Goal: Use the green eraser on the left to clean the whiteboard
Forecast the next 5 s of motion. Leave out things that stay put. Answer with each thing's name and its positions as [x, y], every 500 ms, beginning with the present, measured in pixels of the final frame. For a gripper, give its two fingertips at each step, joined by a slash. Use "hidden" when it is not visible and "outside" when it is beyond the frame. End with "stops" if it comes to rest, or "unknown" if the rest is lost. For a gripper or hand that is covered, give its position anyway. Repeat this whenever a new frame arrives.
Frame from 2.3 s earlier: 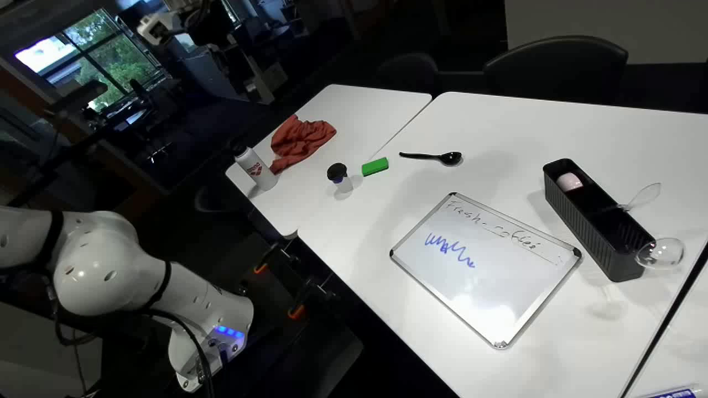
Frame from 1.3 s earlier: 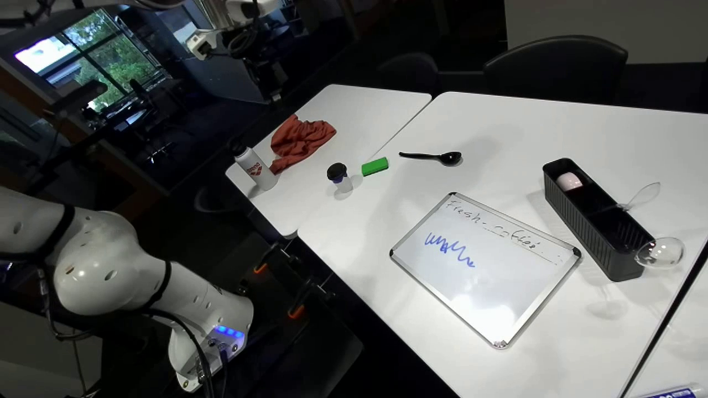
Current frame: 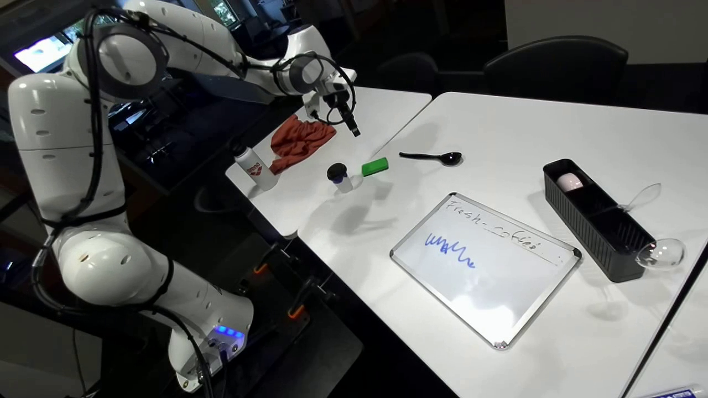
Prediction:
gripper: [358, 134]/[352, 122] [366, 151]/[363, 139] [371, 159]/[368, 147] [371, 163]/[369, 150] [374, 166]/[373, 152] [375, 167]/[375, 153] [376, 167]/[375, 153] [376, 167]/[376, 153] [377, 168]/[376, 154] [377, 171]/[377, 157] [379, 171]/[379, 162]

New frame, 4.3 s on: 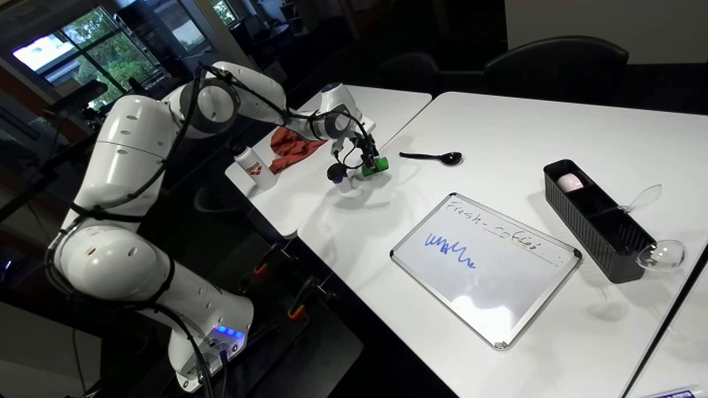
green eraser: [375, 167] [379, 161] [383, 156] [388, 153] [399, 161] [406, 185] [409, 198] [414, 203] [421, 217] [427, 229] [426, 232]
gripper: [377, 170]/[377, 156] [379, 172]/[379, 161] [380, 169]/[380, 160] [393, 153]/[394, 143] [406, 163]/[403, 154] [416, 188]/[408, 180] [418, 200]/[409, 191] [425, 205]/[416, 196] [441, 220]/[427, 211] [442, 227]/[427, 218] [440, 232]/[426, 224]

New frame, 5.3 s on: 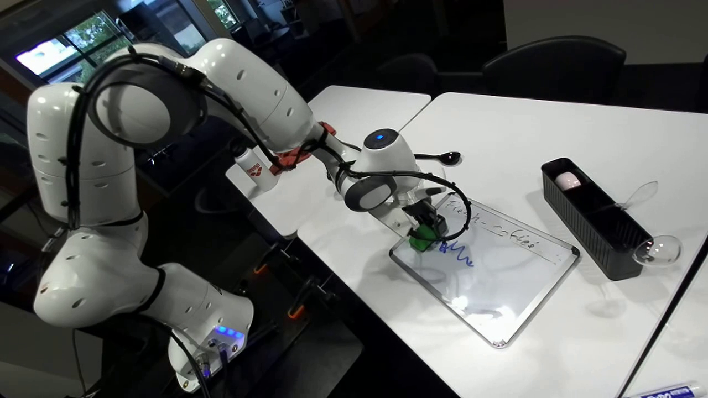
green eraser: [427, 234] [430, 237] [444, 247] [458, 258] [468, 265] [447, 250] [431, 240] [433, 244] [455, 259] [479, 269] [485, 271]
gripper: [440, 234]/[426, 226] [443, 238]/[428, 228] [455, 247]/[441, 237] [478, 265]/[463, 252] [484, 269]/[469, 256] [463, 246]/[447, 236] [439, 237]/[423, 230] [442, 241]/[426, 234] [467, 258]/[450, 248] [497, 273]/[479, 259] [501, 277]/[485, 260]

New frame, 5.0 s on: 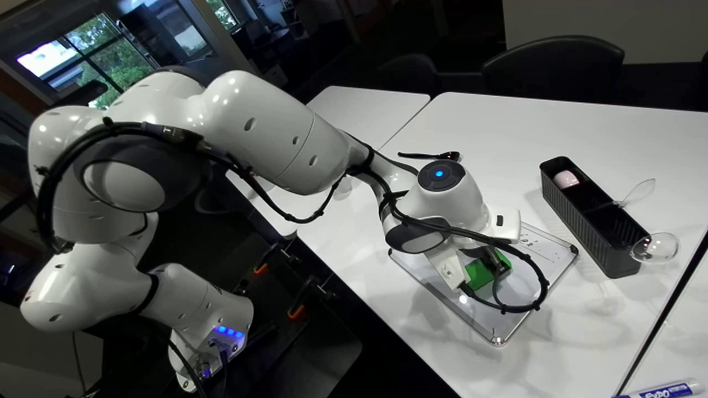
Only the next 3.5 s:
green eraser: [485, 271] [463, 227] [418, 180] [387, 169] [383, 176] [385, 186] stops
gripper: [501, 277]/[485, 260] [482, 233]/[465, 219] [431, 180]/[414, 172] [396, 164]/[381, 163] [390, 173]/[377, 174] [395, 184]/[381, 185] [399, 177]/[377, 180] [397, 156]/[374, 159]

